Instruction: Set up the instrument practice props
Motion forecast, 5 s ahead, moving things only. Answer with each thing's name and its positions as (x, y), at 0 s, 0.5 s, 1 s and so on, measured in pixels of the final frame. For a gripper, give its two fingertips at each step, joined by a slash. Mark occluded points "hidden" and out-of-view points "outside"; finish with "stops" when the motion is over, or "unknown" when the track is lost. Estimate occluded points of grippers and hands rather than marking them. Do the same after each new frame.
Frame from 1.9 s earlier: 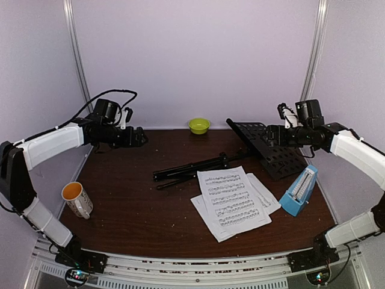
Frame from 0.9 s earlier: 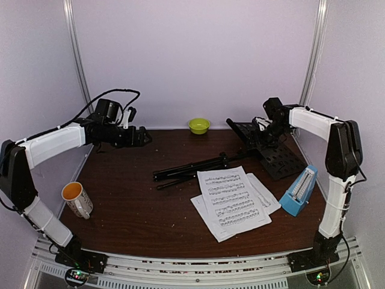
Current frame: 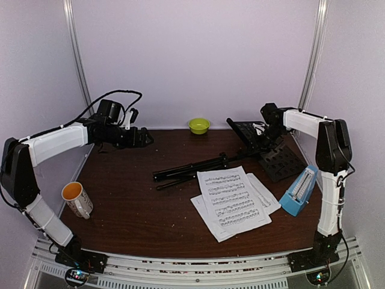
black music stand: (241, 155) (241, 152) (244, 149) (250, 121) (241, 99) (233, 79) (232, 72) (229, 71) (222, 72) (205, 74) (188, 76)
left gripper: (153, 141)/(152, 138) (153, 141)/(152, 138) (153, 139)/(152, 136) (154, 138)/(154, 135) (167, 145)/(168, 140) (178, 150)/(181, 144) (185, 145)/(184, 139) (181, 142)/(180, 138) (173, 144)/(173, 140) (167, 150)/(165, 147) (163, 153)/(160, 150)
right gripper: (251, 152)/(248, 148) (252, 149)/(250, 146) (256, 145)/(254, 142) (252, 120)/(251, 117) (238, 103)/(236, 100) (225, 88)/(224, 85) (221, 85)/(219, 81) (218, 84)/(217, 80) (213, 86)/(211, 82) (198, 87)/(197, 83) (184, 97)/(182, 92)

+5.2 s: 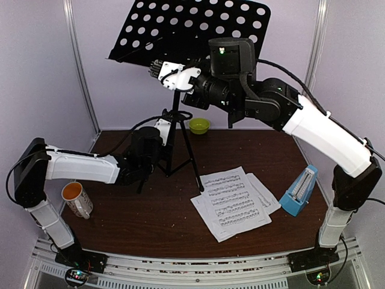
black music stand: (183, 76) (169, 79) (157, 86) (152, 88) (149, 89) (149, 89) (149, 89) (149, 89) (150, 88) (152, 87) (153, 86)
left gripper: (161, 155)/(158, 152) (162, 161)/(158, 151) (153, 162)/(151, 154) (147, 162)/(148, 155) (144, 162)/(146, 155) (144, 162)/(147, 155) (143, 166)/(146, 159) (144, 179)/(144, 174) (147, 184)/(146, 180) stops
right gripper: (179, 100)/(177, 96) (167, 106)/(165, 102) (157, 115)/(155, 110) (153, 117)/(152, 111) (150, 117)/(150, 110) (174, 106)/(192, 112) (193, 164)/(203, 164) (187, 175)/(192, 172) (180, 176)/(186, 172) stops

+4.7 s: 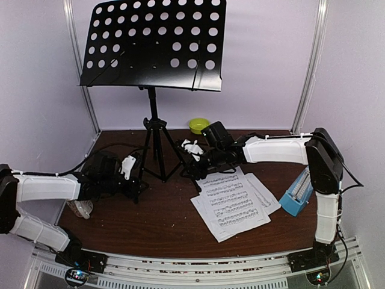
black music stand: (153, 87) (154, 86) (152, 87) (144, 86) (141, 81) (146, 76) (147, 75) (151, 73) (160, 71) (165, 74) (166, 77)
left gripper: (147, 187)/(146, 183) (148, 186)/(146, 182) (146, 186)/(144, 182) (140, 186)/(139, 182) (141, 178)/(140, 174) (142, 172)/(140, 168) (143, 170)/(141, 167) (147, 168)/(145, 165) (153, 166)/(151, 163) (157, 173)/(155, 169) (161, 179)/(159, 176)
right gripper: (180, 175)/(185, 170) (180, 172)/(185, 168) (180, 170)/(185, 167) (181, 167)/(186, 164) (182, 157)/(186, 154) (184, 152)/(188, 149) (186, 149)/(190, 146) (190, 144)/(194, 142) (195, 142)/(200, 139) (202, 146)/(207, 144) (218, 150)/(223, 148)

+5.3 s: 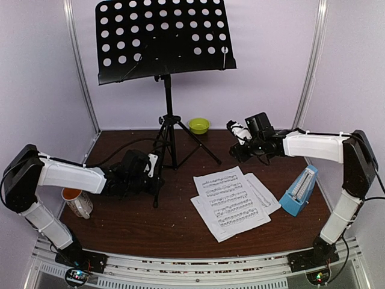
black music stand: (167, 78) (170, 84) (171, 89) (170, 90) (171, 90) (171, 90) (174, 89) stops
sheet music page: (230, 200) (230, 202) (231, 207) (231, 209) (230, 209) (227, 210) (224, 211) (231, 212) (234, 216) (232, 213) (231, 206)
left gripper: (164, 184)/(162, 180) (169, 194)/(167, 190) (170, 203)/(168, 199) (170, 204)/(168, 200) (170, 204)/(168, 200) (171, 204)/(169, 201) (170, 210)/(169, 205) (156, 212)/(160, 205) (173, 199)/(177, 195) (197, 187)/(198, 183) (208, 183)/(208, 180)
right gripper: (229, 152)/(235, 151) (238, 164)/(243, 165) (242, 174)/(248, 176) (238, 174)/(243, 175) (240, 175)/(243, 176) (239, 177)/(242, 177) (244, 176)/(246, 178) (247, 169)/(248, 171) (239, 177)/(240, 180) (236, 172)/(237, 175) (231, 165)/(232, 168)

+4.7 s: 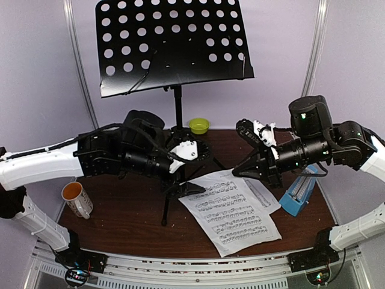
sheet music page: (230, 213) (232, 201) (209, 155) (213, 151) (219, 166) (229, 182) (233, 190) (231, 188) (221, 188) (220, 150) (220, 101)
left gripper: (205, 191)/(205, 188) (210, 177)/(211, 175) (180, 143)/(180, 140) (174, 142)/(174, 139) (175, 151)/(172, 137) (186, 161)/(183, 153) (191, 172)/(190, 169) (196, 175)/(196, 172) (212, 183)/(212, 181) (202, 149)/(202, 146) (195, 107)/(195, 103)
right gripper: (232, 171)/(233, 174) (230, 161)/(232, 164) (272, 144)/(261, 171) (268, 146)/(266, 155) (263, 158)/(263, 161) (263, 172)/(264, 175) (264, 178)/(266, 181) (261, 175)/(262, 178) (250, 175)/(252, 178) (283, 142)/(278, 157) (288, 126)/(277, 144)

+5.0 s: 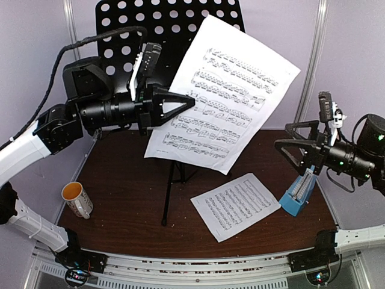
sheet music page: (220, 98) (234, 78) (235, 53) (228, 28) (217, 19) (211, 17) (210, 17) (212, 17) (210, 17) (208, 22) (209, 23)
left gripper: (195, 104)/(195, 100) (197, 95)/(197, 91) (171, 80)/(172, 69) (142, 48)/(145, 39) (150, 57)/(152, 51) (158, 76)/(161, 70) (150, 77)/(151, 72) (142, 72)/(143, 63) (141, 71)/(143, 62) (145, 71)/(147, 63) (148, 70)/(149, 63)
right gripper: (286, 126)/(275, 143) (277, 79)/(272, 86) (267, 38)/(265, 42) (258, 8)/(256, 11) (248, 0)/(246, 2) (240, 0)/(239, 1) (241, 0)/(239, 1) (242, 0)/(240, 2) (240, 0)/(238, 1) (237, 4)/(236, 7) (235, 6)/(234, 10)

